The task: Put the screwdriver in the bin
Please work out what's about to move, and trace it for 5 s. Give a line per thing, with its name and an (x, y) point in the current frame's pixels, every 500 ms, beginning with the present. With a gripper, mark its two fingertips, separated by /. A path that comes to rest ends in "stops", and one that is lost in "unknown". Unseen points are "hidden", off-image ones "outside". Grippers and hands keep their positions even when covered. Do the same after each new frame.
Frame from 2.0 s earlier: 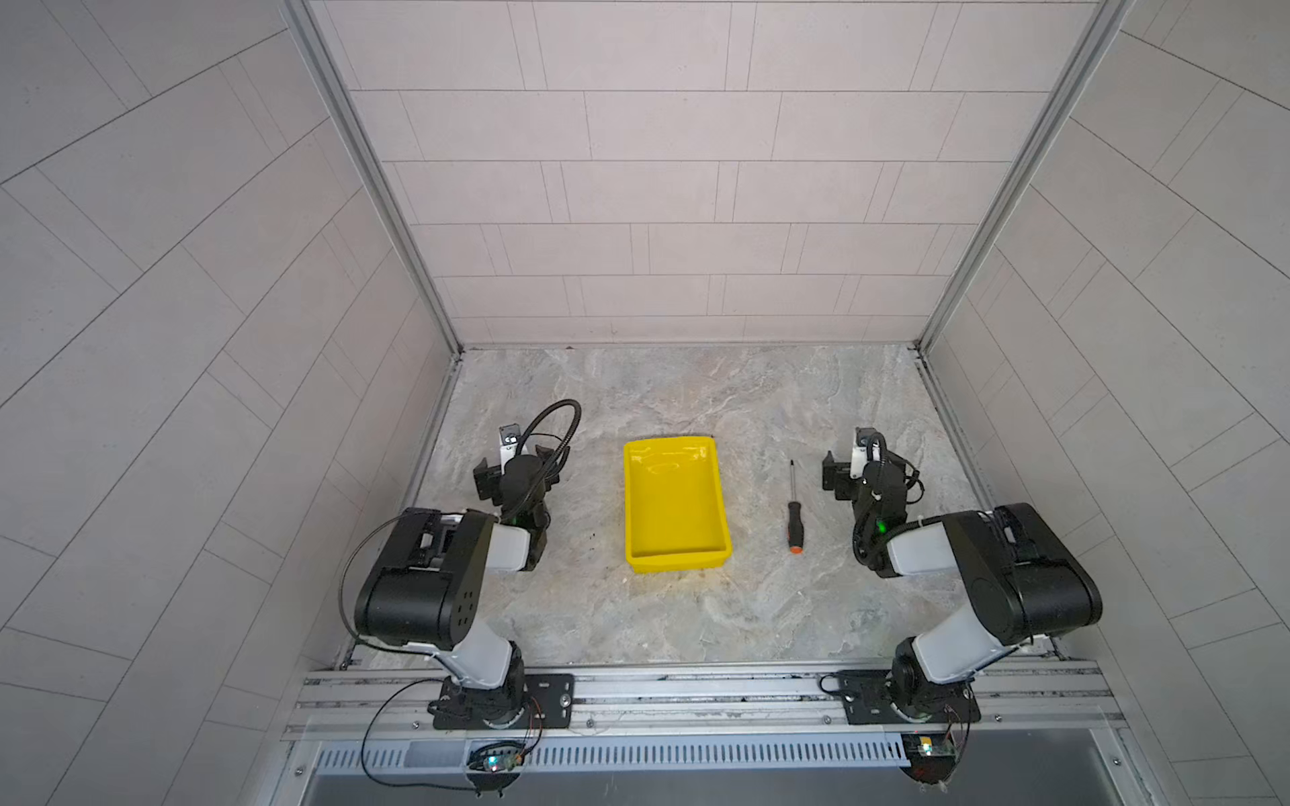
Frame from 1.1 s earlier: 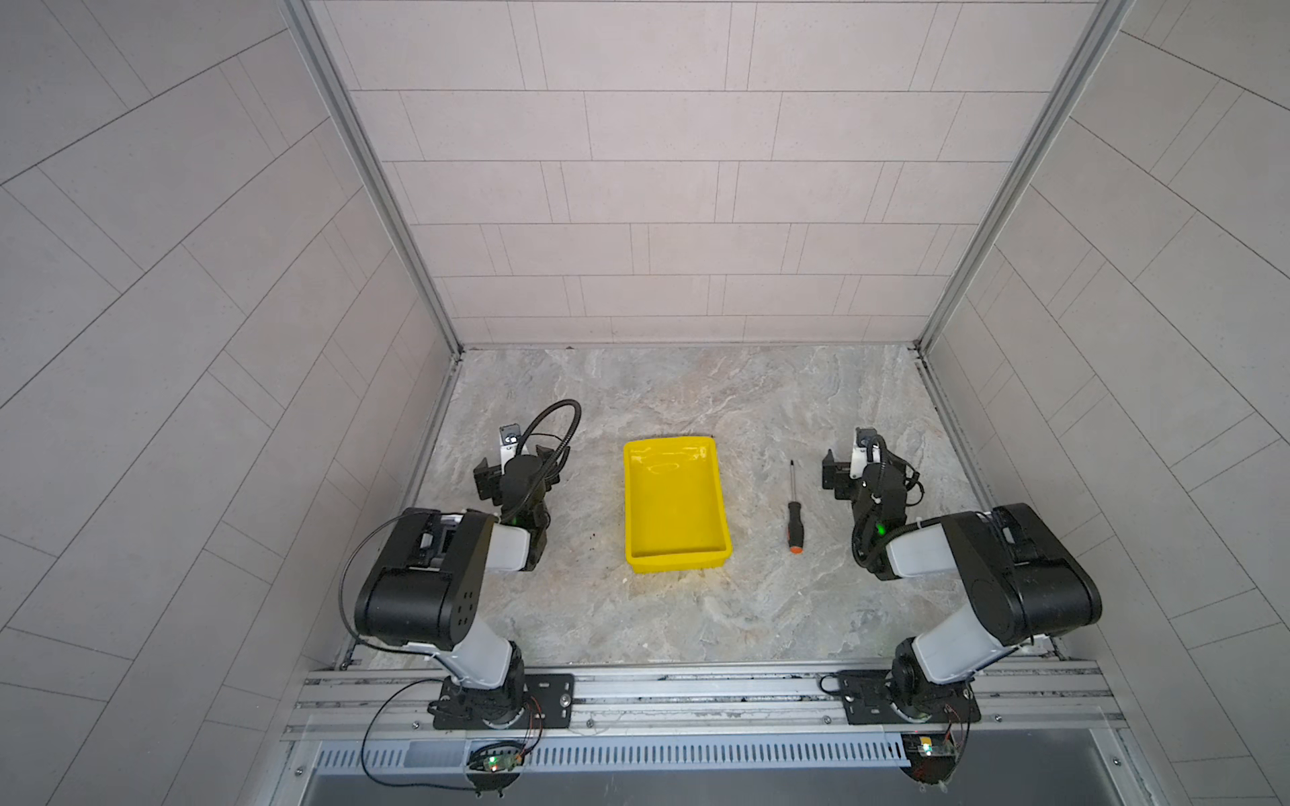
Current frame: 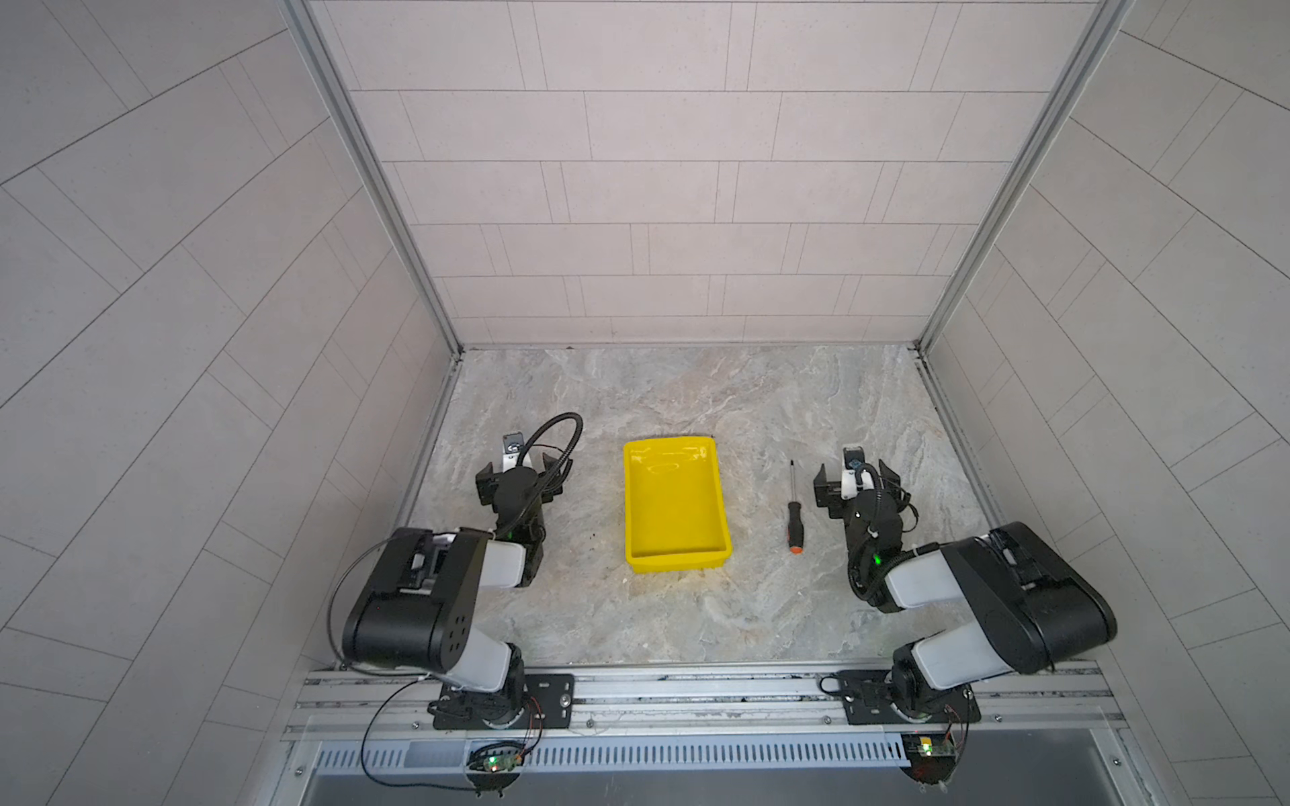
screwdriver with black and orange handle: (794, 510) (794, 510) (794, 510) (794, 510) (794, 510) (794, 510) (786, 508) (786, 511) (794, 528) (778, 502) (691, 494)
left gripper: (488, 465)/(568, 459) (466, 419)/(542, 401) (494, 502)/(554, 494) (474, 528)/(530, 524) (472, 537)/(527, 534) stops
right gripper: (822, 465)/(887, 463) (802, 447)/(879, 451) (835, 504)/(871, 508) (792, 520)/(824, 522) (784, 520)/(817, 523) (784, 518)/(811, 521) (776, 513)/(797, 513) (776, 516)/(796, 516) (784, 534)/(806, 532) (772, 514)/(792, 512) (685, 502)/(706, 498)

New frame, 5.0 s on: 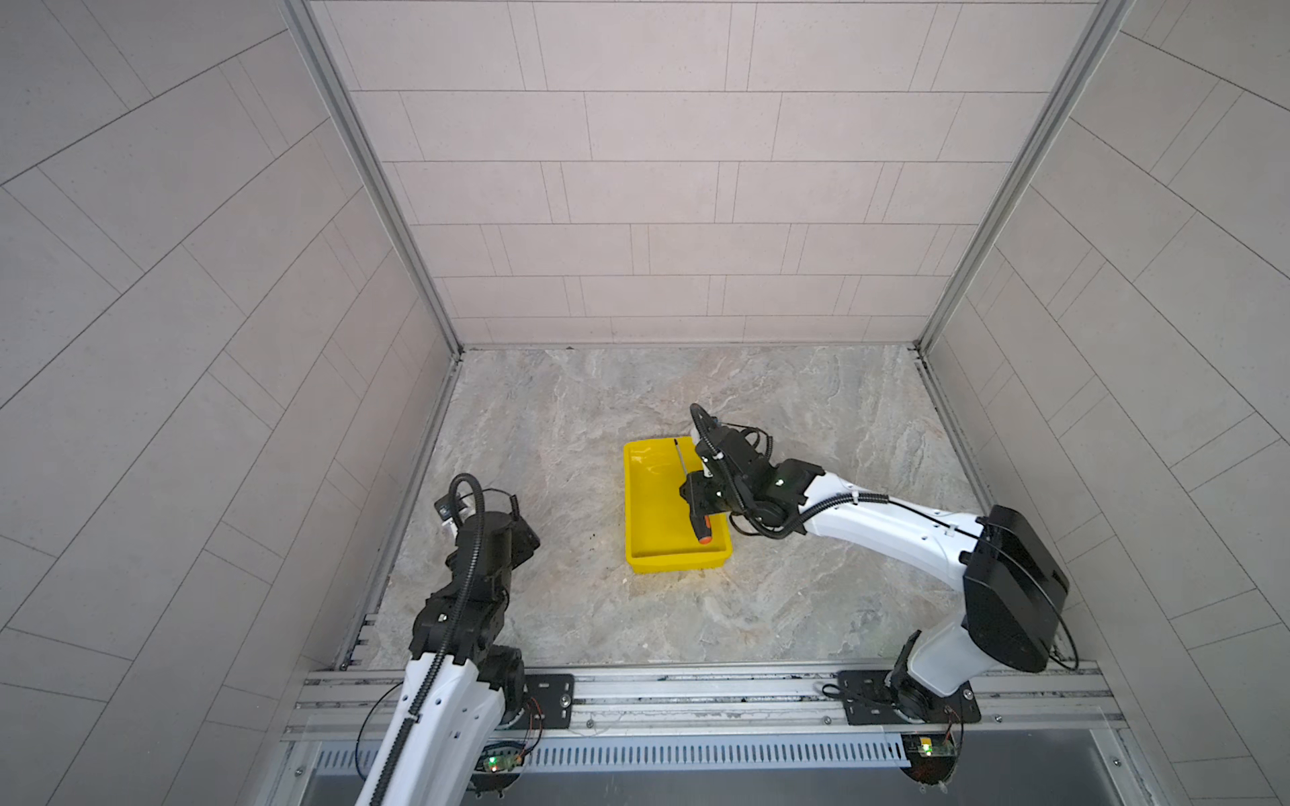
screwdriver with black and orange handle: (691, 494) (677, 508) stops
left gripper: (476, 538)/(532, 536) (474, 540)/(530, 538) (474, 540)/(530, 538) (474, 540)/(530, 538) (475, 540)/(532, 538) (474, 540)/(530, 538) (474, 540)/(530, 538) (476, 540)/(532, 538) (477, 537)/(534, 535) (481, 510)/(539, 507) (484, 443)/(548, 439)
right gripper: (685, 502)/(706, 498) (671, 514)/(689, 506) (677, 502)/(701, 494) (715, 478)/(749, 473) (806, 468)/(873, 474) (822, 439)/(903, 443) (831, 463)/(897, 463) (838, 441)/(909, 449) (838, 451)/(915, 464) stops

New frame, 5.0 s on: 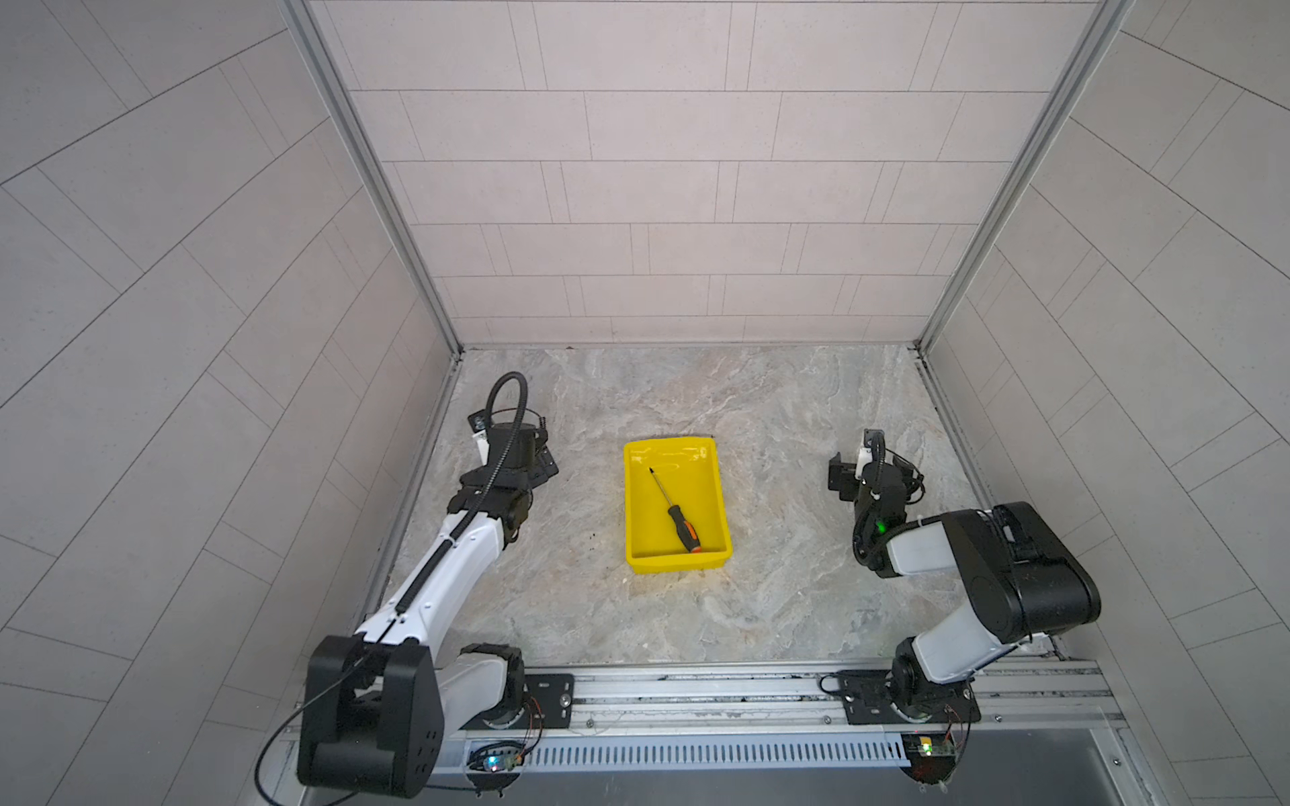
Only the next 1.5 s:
left gripper: (484, 443)/(548, 439) (484, 476)/(566, 454) (492, 457)/(572, 445) (486, 461)/(566, 449)

